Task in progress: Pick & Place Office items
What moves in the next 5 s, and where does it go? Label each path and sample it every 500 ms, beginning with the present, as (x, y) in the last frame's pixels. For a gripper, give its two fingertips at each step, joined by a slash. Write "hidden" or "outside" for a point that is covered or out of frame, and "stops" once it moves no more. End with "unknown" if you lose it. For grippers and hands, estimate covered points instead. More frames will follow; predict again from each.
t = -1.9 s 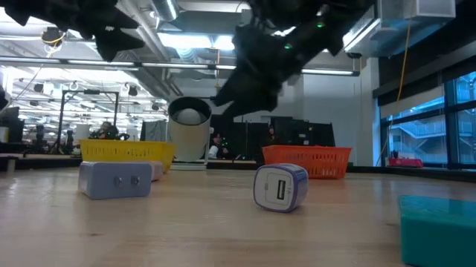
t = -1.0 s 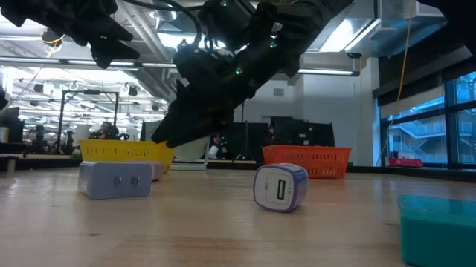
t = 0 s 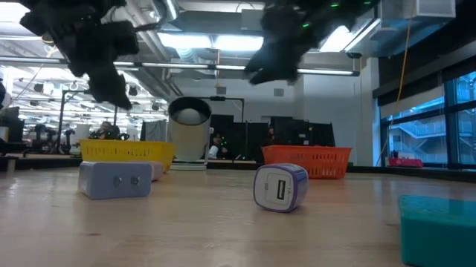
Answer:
pink charger: (148, 171) (148, 171) (146, 165) (149, 160) (153, 141) (175, 80) (193, 24) (201, 9) (201, 5) (198, 2) (193, 1)
robot's left gripper: (130, 108)/(124, 93) (145, 148)/(134, 143) (148, 172)/(132, 170) (148, 169)/(134, 167) (145, 163)/(130, 157) (181, 98)/(173, 86) (199, 30)/(187, 3) (212, 24)/outside (209, 14)/outside (205, 10)/outside (200, 6)/outside
robot's right gripper: (242, 74)/(248, 84) (287, 52)/(291, 66) (292, 55)/(293, 69) (292, 54)/(293, 68) (293, 53)/(293, 67) (297, 46)/(296, 60) (299, 48)/(301, 39) (281, 10)/(281, 4) outside outside outside

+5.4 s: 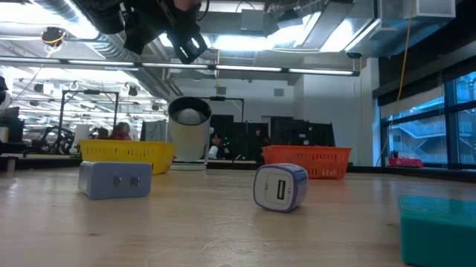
pink charger: (186, 1) (180, 0) (175, 0) (173, 0) (173, 0) hidden hidden hidden hidden hidden (301, 11)
robot's left gripper: (197, 2)/outside outside outside outside outside outside outside outside (203, 1)/outside (210, 3)/outside outside
robot's right gripper: outside outside outside outside outside outside outside outside outside outside outside/(288, 3)

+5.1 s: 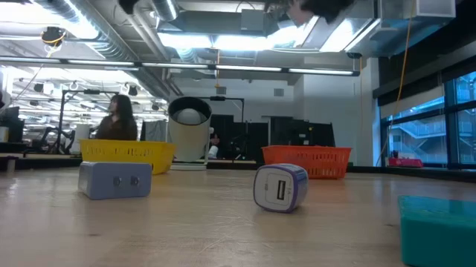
pink charger: (301, 11) (317, 65) (324, 105) (316, 122) (309, 139) (304, 150) stops
blue-grey wall charger: (115, 180) (115, 180) (115, 180) (115, 180) (115, 180) (115, 180) (115, 180) (115, 180) (115, 180) (113, 180) (105, 179)
robot's left gripper: outside (152, 35)/(151, 20) (153, 50)/(153, 35) (159, 56)/(156, 39) (159, 53)/(154, 35) (149, 11)/outside (158, 64)/(129, 48) (133, 124)/(77, 123) (139, 152)/(73, 157) (145, 179)/(83, 185) (122, 181)/(72, 179)
robot's right gripper: (298, 8)/(297, 13) (322, 59)/(321, 64) (319, 109)/(320, 114) (307, 146)/(309, 150) (301, 140)/(304, 147) (287, 113)/(288, 124) (287, 107)/(287, 118) (287, 101)/(285, 114) (289, 98)/(285, 111) (291, 94)/(285, 108) (294, 93)/(286, 105)

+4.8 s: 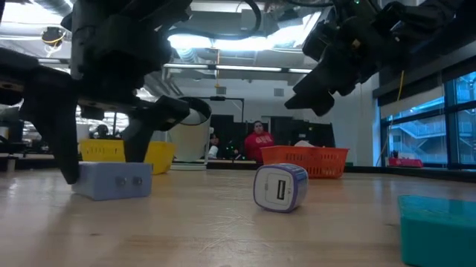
blue-grey wall charger: (112, 180) (139, 152) (200, 72) (216, 28) (209, 25) (208, 22) (204, 17) (200, 12) (199, 10) (199, 10) (196, 7)
robot's left gripper: (132, 181)/(76, 181) (134, 170)/(87, 165) (222, 85)/(206, 67) (217, 37)/(201, 15) (215, 38)/(197, 15) (213, 35)/(195, 12) (210, 32)/(192, 7) (204, 27)/(184, 1) (204, 25)/outside stops
robot's right gripper: (293, 92)/(286, 107) (292, 90)/(284, 103) (285, 81)/(280, 80) (291, 33)/(286, 36) (259, 23)/(255, 31) (240, 4)/(235, 16) (214, 14)/(210, 25) (212, 9)/(209, 14) outside/(205, 6) outside/(206, 3) outside/(204, 7)

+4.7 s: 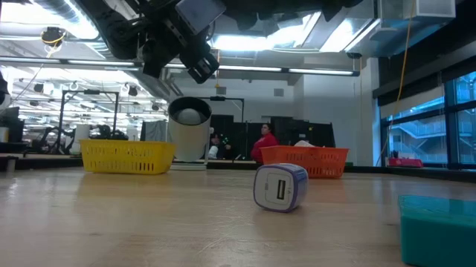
blue-grey wall charger: (199, 10) (194, 4) (193, 2) (193, 2) hidden hidden hidden (326, 71) (322, 92) (316, 127) (318, 144)
robot's left gripper: (204, 25)/outside (202, 17)/outside (202, 15)/outside (203, 17)/outside (208, 27)/outside (203, 26)/outside outside (151, 1)/outside (151, 27)/(138, 4) (148, 23)/outside (147, 22)/outside
robot's right gripper: outside/(206, 4) (202, 7)/(197, 18) outside/(198, 7) outside/(198, 6) outside outside outside (326, 43)/(324, 49) (318, 102)/(318, 107) (315, 143)/(316, 146) (308, 135)/(312, 141)

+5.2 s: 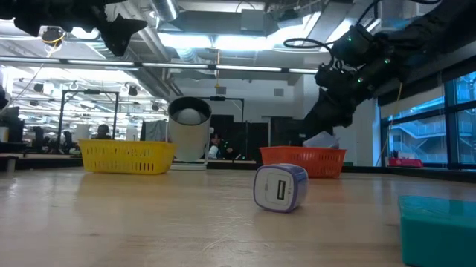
purple and white USB charger: (280, 188) (280, 188) (280, 188) (282, 188) (287, 188) (292, 188) (280, 186) (276, 185) (262, 124) (265, 90) (282, 98)
robot's left gripper: (146, 25)/outside (148, 34)/(133, 7) (145, 30)/(128, 1) (150, 45)/(135, 16) (149, 48)/(134, 19) (149, 48)/(134, 20) (148, 52)/(134, 24) (148, 56)/(134, 28) (144, 25)/outside outside (139, 4)/outside
robot's right gripper: (303, 126)/(307, 133) (295, 110)/(297, 118) (302, 82)/(292, 96) (307, 124)/(287, 137) (325, 147)/(280, 159) (331, 187)/(270, 186) (296, 188)/(260, 183) (285, 184)/(264, 183) (260, 130)/(249, 133) (277, 64)/(273, 70) (299, 74)/(297, 79)

